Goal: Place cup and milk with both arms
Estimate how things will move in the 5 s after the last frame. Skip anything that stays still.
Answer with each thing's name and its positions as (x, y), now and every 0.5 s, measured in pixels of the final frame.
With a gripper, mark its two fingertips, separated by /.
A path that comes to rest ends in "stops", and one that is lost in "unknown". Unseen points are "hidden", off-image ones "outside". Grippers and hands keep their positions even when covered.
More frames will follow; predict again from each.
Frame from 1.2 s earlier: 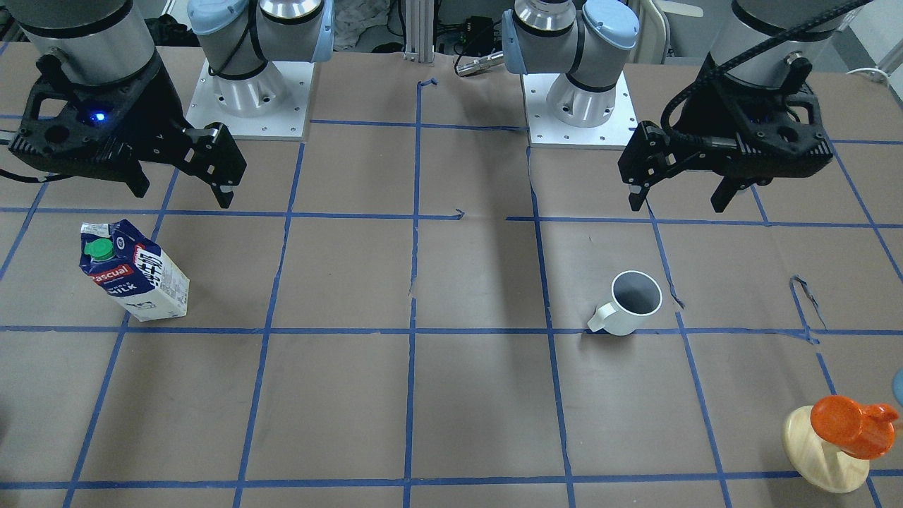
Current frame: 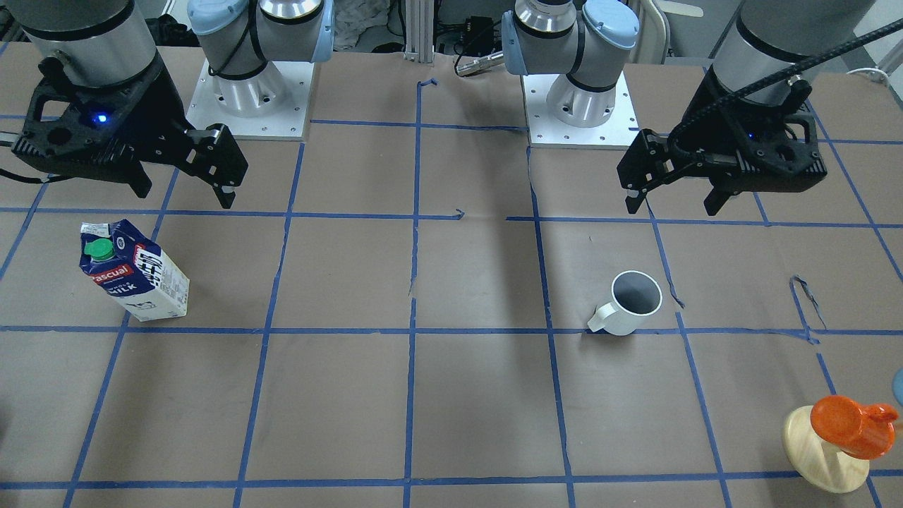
white mug: (626, 303) (626, 303) (626, 303) (626, 303) (626, 303) (626, 303) (626, 303) (615, 304) (580, 305) (546, 307) (505, 304)
blue and white milk carton: (137, 272) (137, 272) (137, 272) (137, 272) (137, 272) (137, 272) (137, 272) (138, 273) (139, 276) (141, 278) (154, 287)
robot's left gripper: (704, 210)/(632, 209) (706, 212)/(634, 211) (708, 211)/(636, 212) (709, 207)/(637, 208) (731, 219)/(663, 222) (723, 243)/(667, 246) (685, 270)/(638, 273) (661, 284)/(625, 287) (640, 295)/(637, 295) (569, 304)/(566, 304) (468, 288)/(465, 288)
robot's right gripper: (227, 202)/(151, 192) (228, 202)/(152, 192) (230, 202)/(154, 193) (230, 202)/(155, 193) (229, 203)/(154, 194) (220, 214)/(145, 204) (189, 235)/(115, 242) (139, 239)/(71, 254) (151, 247)/(90, 261) (145, 255)/(109, 263) (119, 267)/(92, 272)

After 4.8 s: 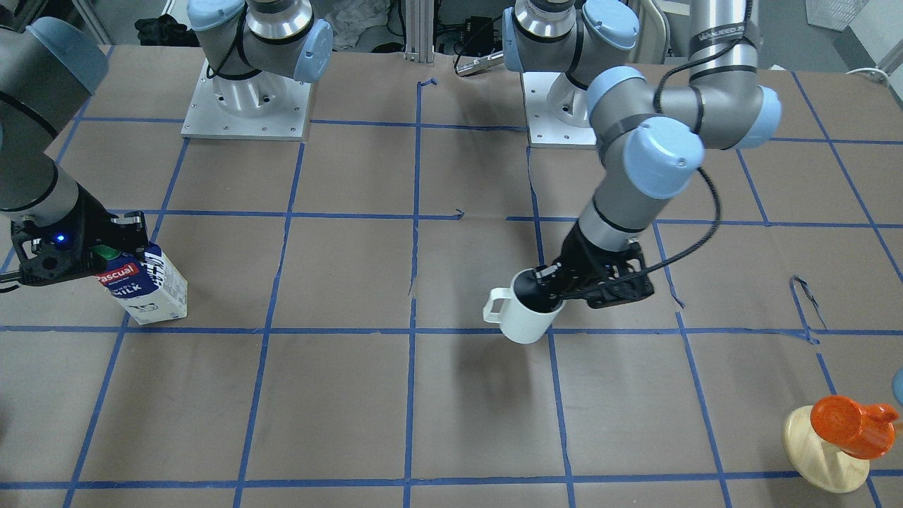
white mug: (526, 308) (477, 300) (428, 293) (413, 290) stops
blue and white milk carton: (142, 279) (170, 296) (197, 314) (247, 307) (308, 289) (347, 278) stops
robot's left gripper: (503, 294)/(501, 294) (445, 282)/(442, 282) (453, 281)/(432, 284) (553, 275)/(498, 281) (641, 254)/(583, 256) (679, 245)/(616, 246) (698, 221)/(626, 221) (691, 218)/(620, 219) stops
robot's right gripper: (131, 260)/(103, 266) (110, 281)/(81, 286) (161, 296)/(131, 300) (304, 271)/(280, 272) (356, 259)/(335, 259) (357, 259)/(334, 259) (342, 258)/(278, 256) (301, 211)/(224, 207) (272, 195)/(192, 188) (248, 202)/(166, 194) (248, 201)/(166, 193)

